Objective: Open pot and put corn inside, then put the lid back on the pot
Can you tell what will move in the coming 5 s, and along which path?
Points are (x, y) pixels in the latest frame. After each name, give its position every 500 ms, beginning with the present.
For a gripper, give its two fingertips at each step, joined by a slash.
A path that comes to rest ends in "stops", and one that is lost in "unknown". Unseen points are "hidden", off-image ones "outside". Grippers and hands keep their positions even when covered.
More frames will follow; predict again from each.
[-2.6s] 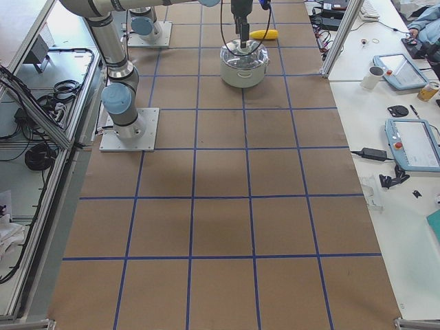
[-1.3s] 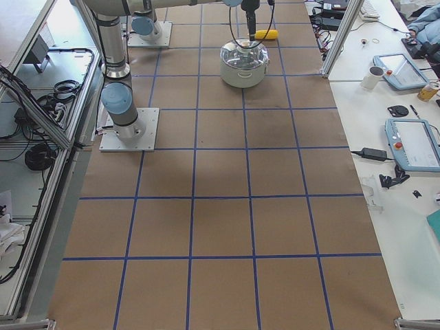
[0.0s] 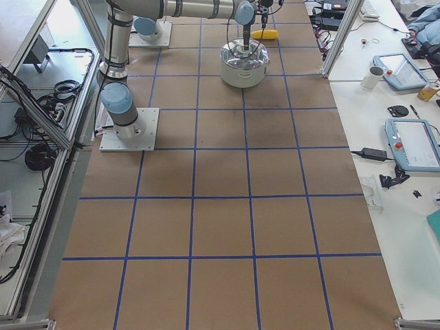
glass pot lid: (244, 54) (243, 52) (243, 48) (245, 58) (247, 73) (248, 86) (248, 86) (247, 86) (247, 86) (246, 85) (246, 80)
yellow corn cob: (264, 34) (264, 34) (264, 34) (261, 28) (258, 21) (254, 16) (247, 31) (243, 43) (241, 49) (239, 55) (240, 59)
robot's left gripper: (265, 19)/(265, 27) (266, 25)/(266, 34) (264, 30)/(265, 38) (264, 33)/(265, 37) (266, 22)/(267, 25) (264, 15)/(265, 18) (254, 31)/(255, 34) (243, 50)/(244, 53) (240, 56)/(240, 59) (240, 58)/(240, 62) (239, 44)/(241, 53)
robot's right gripper: (247, 40)/(247, 50) (246, 45)/(246, 50) (245, 40)/(245, 46) (250, 41)/(250, 48) (252, 65)/(254, 73) (252, 73)/(254, 82) stops

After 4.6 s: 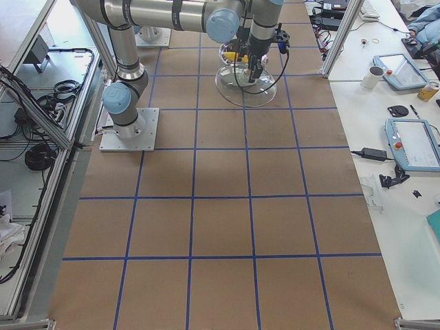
glass pot lid: (246, 85) (246, 78) (246, 68) (249, 49) (245, 47) (242, 46) (241, 47) (241, 48) stops
robot's left gripper: (239, 56)/(240, 61) (240, 36)/(243, 46) outside/(253, 9) outside outside outside outside outside stops
robot's right gripper: (250, 73)/(251, 82) (250, 73)/(251, 81) (250, 57)/(250, 65) (253, 40)/(253, 47) (250, 35)/(249, 41) (244, 39)/(243, 45) (244, 40)/(244, 46) stops

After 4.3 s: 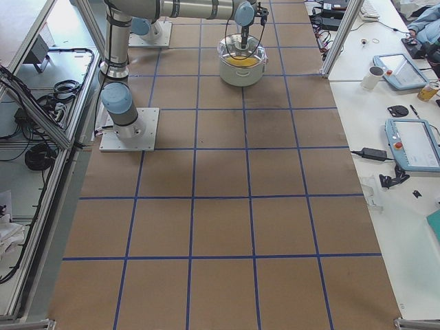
robot's right gripper: (244, 42)/(244, 48) (244, 42)/(244, 49) (245, 43)/(245, 49) (246, 41)/(246, 49) (251, 36)/(252, 47) (244, 35)/(247, 48) (242, 33)/(246, 47) (242, 28)/(246, 42) stops

